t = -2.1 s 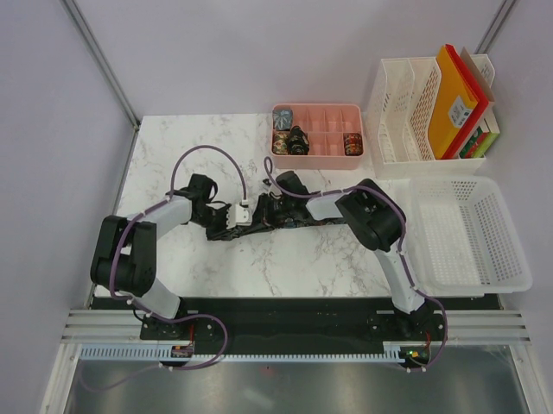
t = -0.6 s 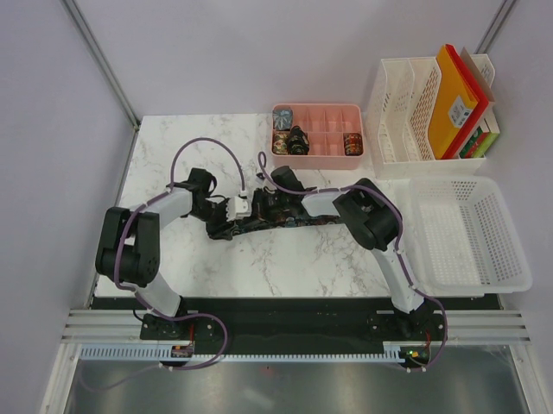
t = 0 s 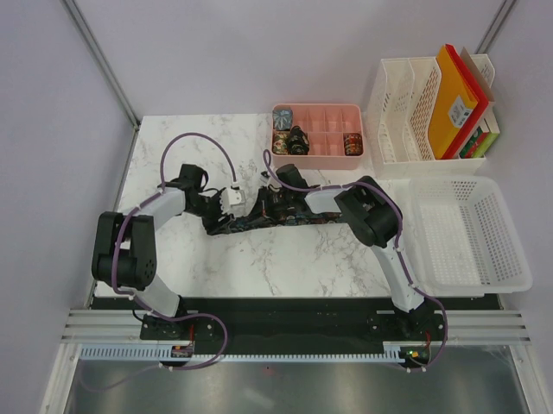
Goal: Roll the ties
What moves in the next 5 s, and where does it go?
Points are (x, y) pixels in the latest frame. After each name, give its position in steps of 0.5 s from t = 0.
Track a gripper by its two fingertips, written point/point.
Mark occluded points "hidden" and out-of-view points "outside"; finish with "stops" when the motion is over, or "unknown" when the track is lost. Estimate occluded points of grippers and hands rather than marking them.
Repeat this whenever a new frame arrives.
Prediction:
robot's left gripper: (227, 216)/(230, 232) (234, 223)/(235, 230) (236, 227)/(236, 232) (238, 228)/(239, 231) (239, 228)/(239, 231) (239, 227)/(240, 232) (229, 215)/(232, 228) (236, 210)/(239, 225) (238, 221)/(239, 235) (237, 226)/(237, 229) (233, 226)/(237, 242)

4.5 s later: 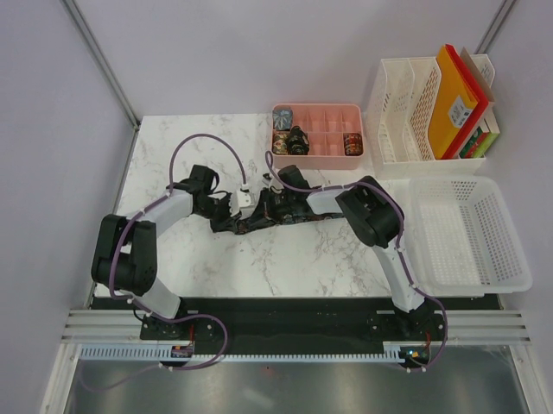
robot's left gripper: (237, 226)/(237, 229) (233, 226)/(237, 242) (236, 226)/(238, 234) (240, 225)/(242, 231) (242, 225)/(243, 230) (242, 225)/(243, 230) (242, 225)/(243, 230) (242, 225)/(243, 230) (241, 223)/(244, 234) (234, 219)/(238, 233) (241, 211)/(245, 227)
robot's right gripper: (248, 227)/(248, 227) (246, 229)/(246, 229) (246, 230)/(246, 230) (244, 227)/(247, 229) (253, 218)/(257, 221) (247, 219)/(252, 222) (248, 220)/(252, 223) (245, 222)/(249, 226) (251, 225)/(251, 225) (260, 223)/(260, 223) (262, 223)/(262, 223)

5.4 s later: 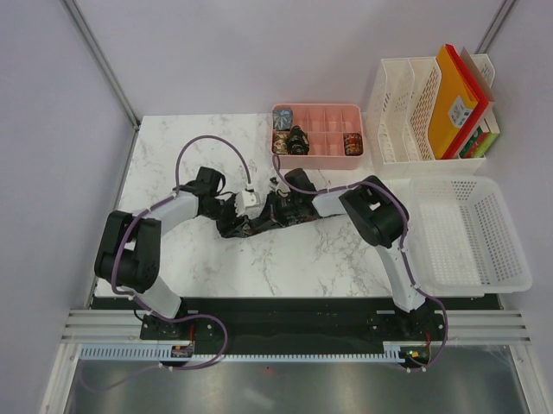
robot's left gripper: (242, 223)/(244, 235) (239, 233)/(240, 237) (240, 233)/(241, 237) (240, 233)/(241, 237) (240, 232)/(241, 237) (230, 209)/(239, 231) (233, 203)/(244, 223) (241, 216)/(252, 236) (249, 224)/(255, 240) stops
robot's right gripper: (253, 230)/(253, 230) (248, 235)/(249, 235) (256, 219)/(260, 221) (244, 223)/(249, 227) (248, 227)/(248, 227) (258, 225)/(258, 225) (260, 225)/(260, 225) (260, 225)/(260, 225) (260, 225)/(260, 225) (262, 225)/(262, 225) (265, 227)/(265, 227)

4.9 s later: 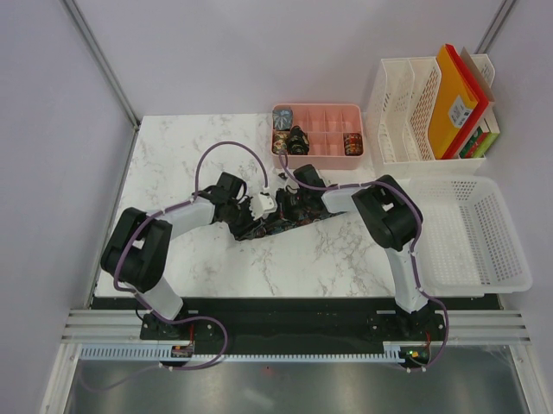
robot's left gripper: (249, 226)/(253, 237) (252, 230)/(254, 236) (251, 231)/(253, 236) (251, 231)/(253, 236) (250, 228)/(254, 241) (251, 223)/(257, 241) (258, 218)/(264, 235) (255, 230)/(257, 239) (252, 225)/(257, 245) (257, 229)/(260, 241) (258, 230)/(260, 240)
robot's right gripper: (265, 227)/(265, 227) (265, 226)/(265, 227) (271, 213)/(276, 216) (259, 223)/(265, 226) (268, 224)/(268, 224) (275, 225)/(275, 225) (274, 226)/(274, 226) (270, 232)/(270, 232) (269, 233)/(269, 233) (269, 233)/(269, 233) (271, 227)/(274, 228)

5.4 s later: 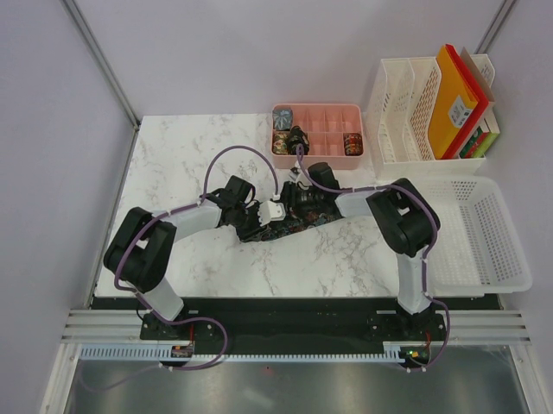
robot's right gripper: (266, 217)/(271, 221) (262, 224)/(268, 228) (265, 227)/(265, 227) (273, 226)/(273, 226) (277, 226)/(277, 226) (275, 228)/(275, 228) (274, 226)/(276, 227) (271, 222)/(278, 226) (271, 228)/(271, 228) (280, 229)/(280, 229) (280, 230)/(280, 230)

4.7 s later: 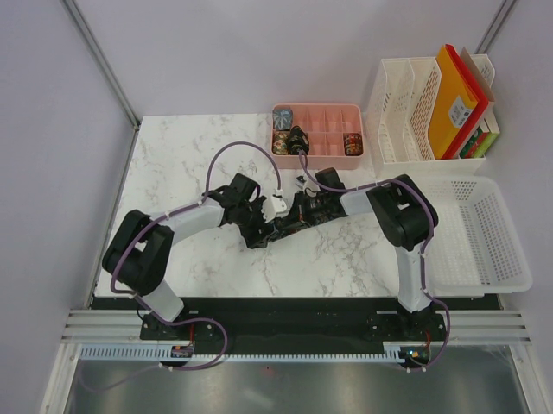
dark floral tie: (307, 220) (306, 220) (298, 225) (292, 228) (293, 227) (293, 227) (294, 227) (298, 225) stops
robot's left gripper: (260, 227)/(266, 245) (261, 221)/(269, 240) (252, 233)/(255, 244) (249, 234)/(253, 246) (251, 233)/(253, 243) (251, 233)/(253, 243) (251, 233)/(253, 243) (250, 229)/(255, 246) (252, 222)/(260, 240) (262, 224)/(271, 242) (266, 219)/(272, 227)
robot's right gripper: (281, 230)/(281, 230) (278, 231)/(278, 231) (265, 237)/(265, 237) (261, 238)/(261, 238) (268, 228)/(272, 231) (260, 227)/(265, 230) (259, 230)/(261, 232) (267, 228)/(267, 228) (276, 228)/(276, 228) stops

